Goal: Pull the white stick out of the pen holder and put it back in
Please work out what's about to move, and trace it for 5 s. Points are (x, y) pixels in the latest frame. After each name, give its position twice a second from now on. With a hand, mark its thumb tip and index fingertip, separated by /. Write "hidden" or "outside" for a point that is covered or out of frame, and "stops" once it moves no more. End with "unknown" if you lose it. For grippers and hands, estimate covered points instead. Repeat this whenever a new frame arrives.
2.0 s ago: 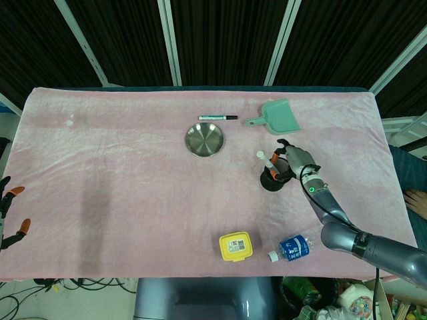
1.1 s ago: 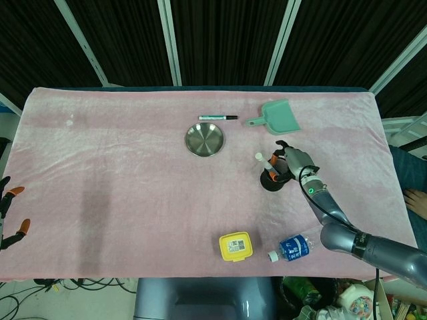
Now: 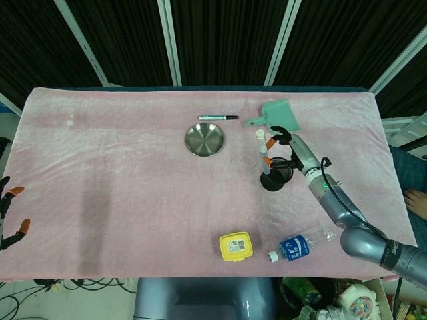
white stick: (264, 153) (279, 129) (275, 147) (273, 147) (267, 140) (267, 140) (264, 155) (262, 148) (256, 130) (256, 141) (269, 141)
right robot hand: (264, 157)/(266, 149) (276, 135)/(278, 121) (275, 155)/(278, 140) (273, 153)/(276, 140) (265, 148)/(269, 131) (265, 147)/(268, 133) (265, 159)/(266, 148) (264, 153)/(263, 144) (254, 137)/(252, 126) (257, 146)/(256, 136) (274, 144)/(272, 134)

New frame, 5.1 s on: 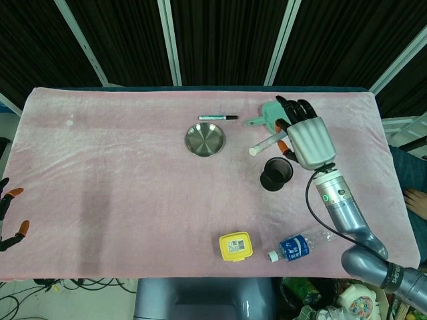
white stick: (273, 139) (250, 146) (259, 131) (249, 158) (251, 162) (266, 151) (276, 158) (277, 164) (276, 168) (274, 170) (271, 172)
right robot hand: (278, 141)/(276, 131) (249, 152)/(249, 140) (253, 141)/(252, 126) (249, 164)/(249, 151) (254, 166)/(254, 158) (267, 159)/(268, 150) (278, 164)/(279, 156) (278, 169)/(280, 162) (276, 173)/(278, 165) (274, 175)/(275, 167) (272, 177)/(273, 169)

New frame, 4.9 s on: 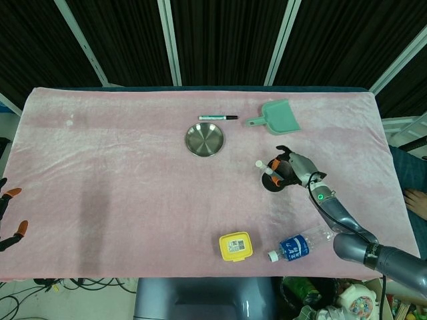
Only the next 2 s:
right robot hand: (272, 177)/(273, 169) (272, 177)/(272, 169) (274, 175)/(272, 166) (294, 162)/(295, 130) (330, 211)/(329, 172)

